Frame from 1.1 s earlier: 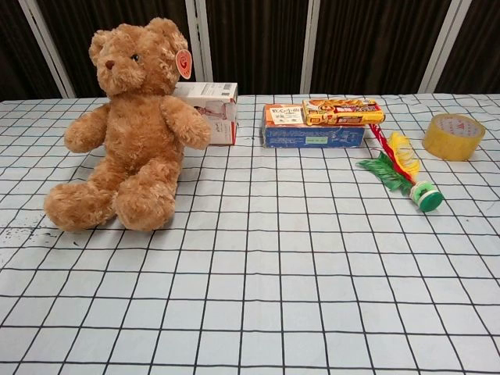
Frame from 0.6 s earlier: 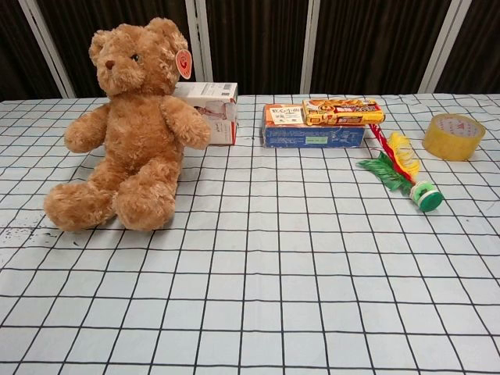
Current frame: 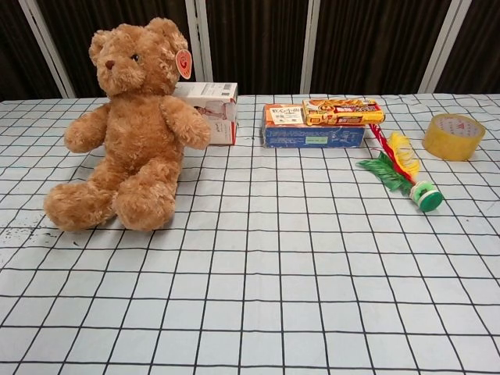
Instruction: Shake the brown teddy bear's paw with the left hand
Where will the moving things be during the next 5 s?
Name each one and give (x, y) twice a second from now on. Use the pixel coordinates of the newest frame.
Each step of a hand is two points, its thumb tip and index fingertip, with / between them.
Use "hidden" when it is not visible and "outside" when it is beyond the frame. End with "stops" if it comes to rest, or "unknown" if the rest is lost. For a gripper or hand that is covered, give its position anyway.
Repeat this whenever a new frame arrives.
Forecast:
black robot hand with orange thumb: outside outside (48, 118)/(54, 133) (72, 115)/(70, 129) (90, 120)/(80, 130) (91, 126)/(79, 135) (90, 124)/(79, 133) (94, 127)/(82, 135) (96, 119)/(83, 127) (90, 116)/(77, 123) (91, 116)/(78, 123)

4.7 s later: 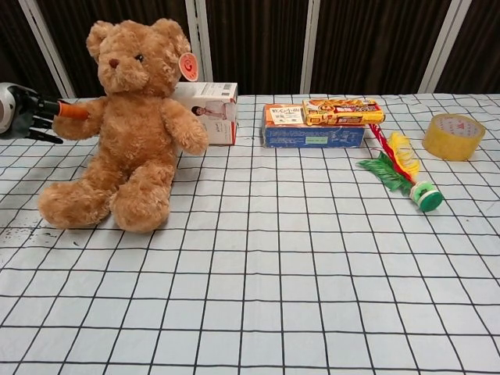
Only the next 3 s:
black robot hand with orange thumb: (88, 114)/(76, 121) (92, 118)/(79, 124) (93, 127)/(79, 132) (95, 124)/(80, 130) (102, 128)/(84, 130) (65, 113)/(38, 120) outside

